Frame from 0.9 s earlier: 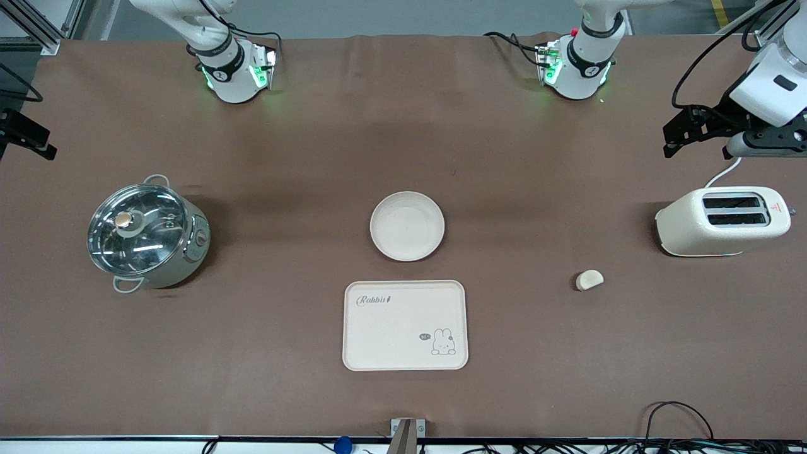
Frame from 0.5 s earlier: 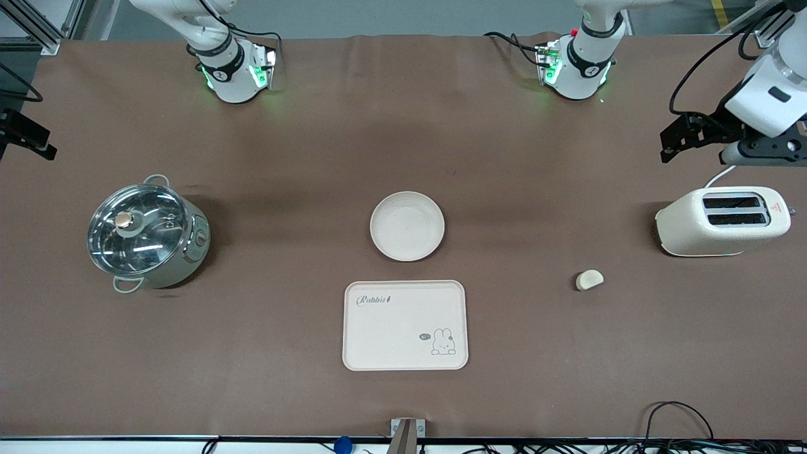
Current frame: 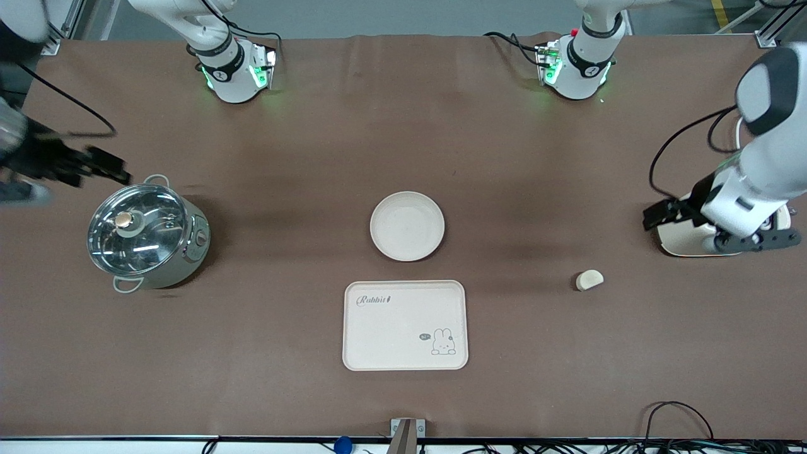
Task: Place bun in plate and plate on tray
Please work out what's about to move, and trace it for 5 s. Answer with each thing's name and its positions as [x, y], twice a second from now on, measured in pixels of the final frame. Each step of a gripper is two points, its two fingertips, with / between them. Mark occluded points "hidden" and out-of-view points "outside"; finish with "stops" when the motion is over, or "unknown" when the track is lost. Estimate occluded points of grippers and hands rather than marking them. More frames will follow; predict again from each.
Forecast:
small white bun: [589, 280] [589, 280] [589, 280] [589, 280] [571, 276] [505, 259] [439, 238] [426, 240] [420, 234] stops
robot's left gripper: [648, 225]/[692, 222] [606, 273]/[639, 260] [582, 286]/[610, 273] [577, 285]/[599, 274] [573, 285]/[586, 277] [495, 263]/[508, 253] [425, 236]/[437, 225] [410, 234]/[427, 217] [437, 261]/[460, 237] [547, 277]/[581, 255] [630, 238]/[679, 226]
robot's right gripper: [82, 183]/[127, 181] [207, 233]/[239, 233] [300, 227]/[331, 226] [342, 225]/[371, 225] [352, 222]/[381, 224] [355, 220]/[384, 222] [355, 220]/[384, 222] [355, 220]/[384, 222] [357, 220]/[383, 222] [367, 222]/[375, 223] [372, 222]/[373, 222]

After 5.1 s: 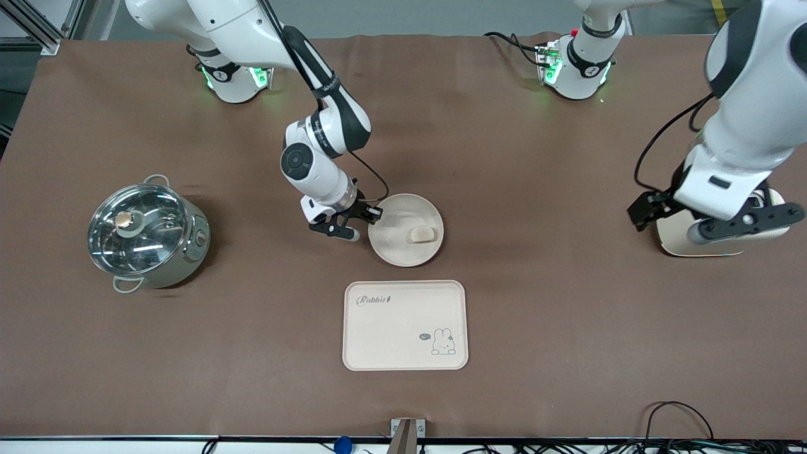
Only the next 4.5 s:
small white bun: [421, 233] [417, 268] [419, 309] [421, 325] stops
round cream plate: [406, 230] [401, 261] [403, 303] [405, 318] [403, 323] stops
robot's left gripper: [641, 225]/[692, 214] [678, 178]/[733, 176] [669, 169]/[724, 167] [661, 167]/[715, 167] [662, 167]/[715, 167] [662, 167]/[715, 167] [660, 167]/[714, 167] [658, 165]/[711, 165] [652, 165]/[705, 165] [644, 163]/[697, 165]
robot's right gripper: [372, 221]/[373, 221] [366, 248]/[367, 249] [367, 294]/[368, 295] [372, 302]/[374, 302] [368, 307]/[369, 307] [366, 307]/[371, 309] [357, 303]/[377, 313] [333, 292]/[360, 306] [232, 254]/[267, 266] [102, 203]/[144, 210]

